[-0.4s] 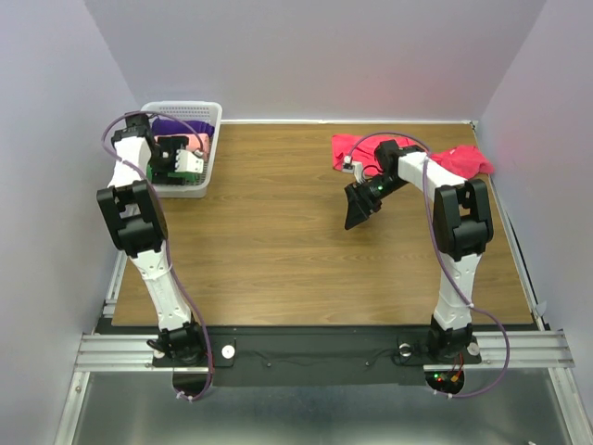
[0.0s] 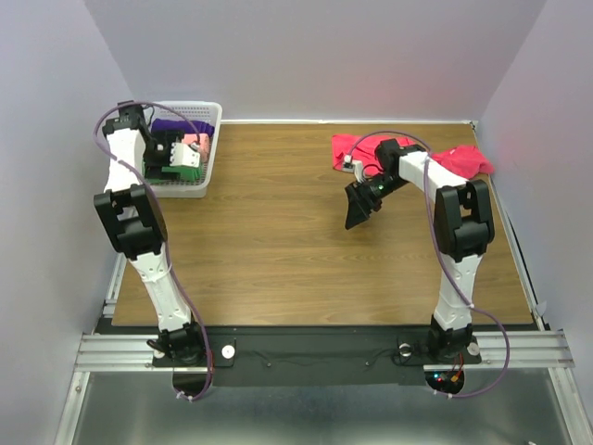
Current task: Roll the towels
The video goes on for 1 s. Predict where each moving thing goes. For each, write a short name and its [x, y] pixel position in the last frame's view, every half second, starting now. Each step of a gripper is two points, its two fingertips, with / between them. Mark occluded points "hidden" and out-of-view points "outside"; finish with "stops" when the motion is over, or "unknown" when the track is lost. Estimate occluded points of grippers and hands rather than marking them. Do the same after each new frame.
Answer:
robot's left gripper: [171, 148]/[168, 175] [170, 75]/[184, 109] [230, 143]/[259, 158]
robot's right gripper: [346, 227]/[354, 220] [359, 205]/[369, 195] [377, 195]/[403, 192]

